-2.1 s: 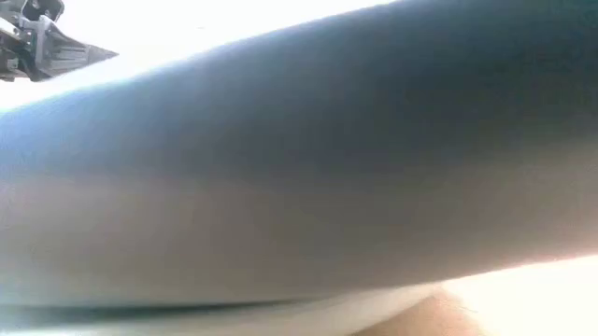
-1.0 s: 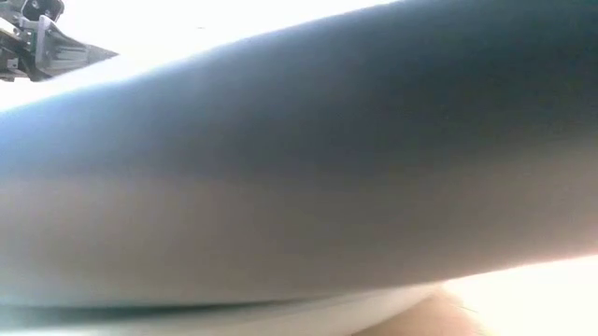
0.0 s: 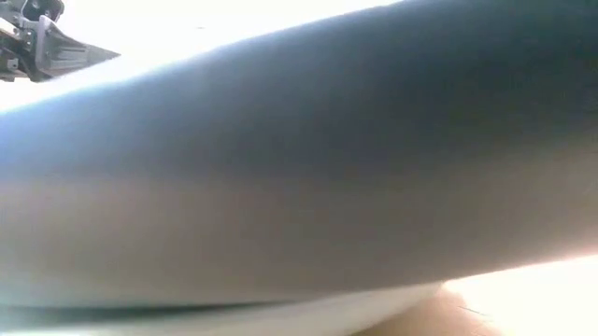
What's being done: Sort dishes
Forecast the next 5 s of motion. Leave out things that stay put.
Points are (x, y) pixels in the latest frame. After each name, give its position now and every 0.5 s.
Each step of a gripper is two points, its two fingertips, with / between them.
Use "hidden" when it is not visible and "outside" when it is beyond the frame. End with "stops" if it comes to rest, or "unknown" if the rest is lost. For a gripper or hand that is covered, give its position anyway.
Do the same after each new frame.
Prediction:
robot's left gripper: (126, 60)/(125, 59) (127, 60)/(127, 59) (127, 19)/(126, 19) (124, 9)/(124, 9) outside outside (126, 5)/outside (131, 14)/(128, 8) stops
robot's right gripper: outside outside outside outside outside (287, 117)/(244, 89) (223, 109)/(184, 73) (196, 88)/(163, 56) (164, 158)/(134, 121) (200, 179)/(157, 137) (211, 190)/(162, 145)

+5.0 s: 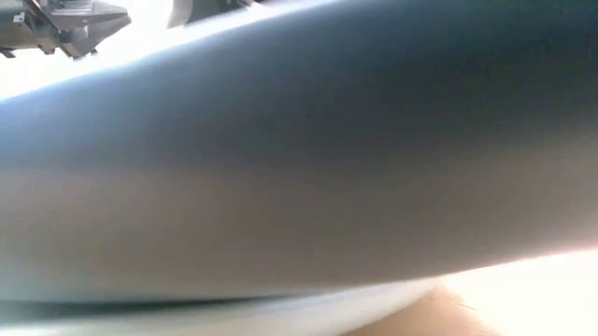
blue plate: (316, 152) (316, 152) (315, 152) (308, 153) (288, 161) (266, 175) stops
gray plate: hidden hidden hidden hidden hidden hidden (7, 84) (55, 41) (143, 16) (222, 0) (264, 0)
robot's left gripper: (132, 16)/(129, 10) (133, 18)/(130, 12) (134, 19)/(131, 13) (134, 19)/(131, 13) (134, 19)/(131, 13) (134, 19)/(131, 13) (134, 19)/(131, 13) outside outside outside outside
robot's right gripper: (211, 190)/(162, 145) (191, 215)/(144, 168) (181, 231)/(146, 196) (161, 225)/(135, 196) (147, 208)/(145, 207) (145, 208)/(145, 207) (99, 94)/(99, 94) outside outside outside outside

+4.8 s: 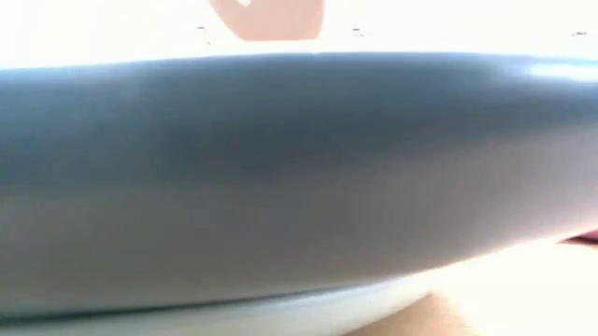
gray plate: (262, 0) (268, 0) (235, 13) (210, 48) (207, 66) (202, 75) (198, 97) (195, 108) (197, 111) stops
robot's right gripper: outside outside outside outside outside outside (196, 26)/(196, 26) (190, 50)/(190, 50) (190, 69)/(190, 69) (179, 58)/(186, 68) (169, 38)/(182, 57)

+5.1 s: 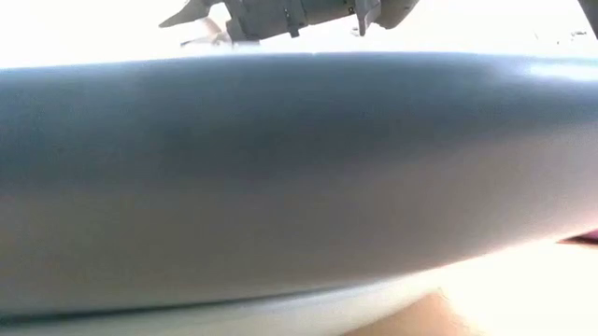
robot's right gripper: (166, 36)/(180, 57) (157, 24)/(177, 54) (162, 3)/(184, 40) (172, 20)/(195, 52) (191, 23)/(214, 53) outside outside outside outside outside outside

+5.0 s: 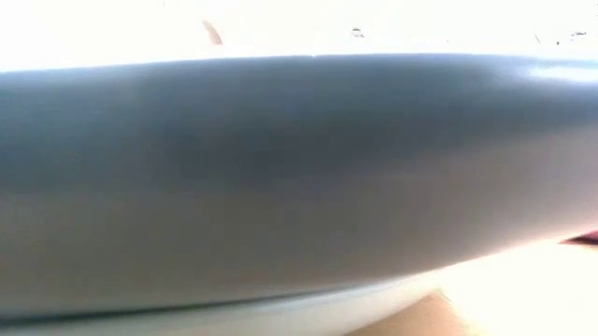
blue plate: (266, 175) (266, 175) (266, 175) (266, 176) (267, 163) (271, 89) (234, 42) (238, 0) (309, 0) (362, 0) (328, 0)
robot's right gripper: outside outside/(564, 133) outside/(534, 151) outside/(539, 215) outside/(537, 240) (588, 158)/(583, 157) outside outside outside outside outside

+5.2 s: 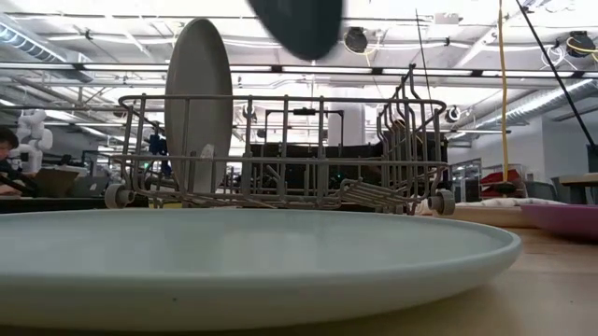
blue plate: (292, 0) (234, 0) (247, 15) (237, 63) (236, 78) (226, 88) (229, 98) (223, 105) (216, 109) stops
robot's right gripper: outside outside outside outside outside outside (238, 17)/(239, 17) (224, 29)/(225, 31) (211, 20)/(223, 37) outside/(222, 20) outside

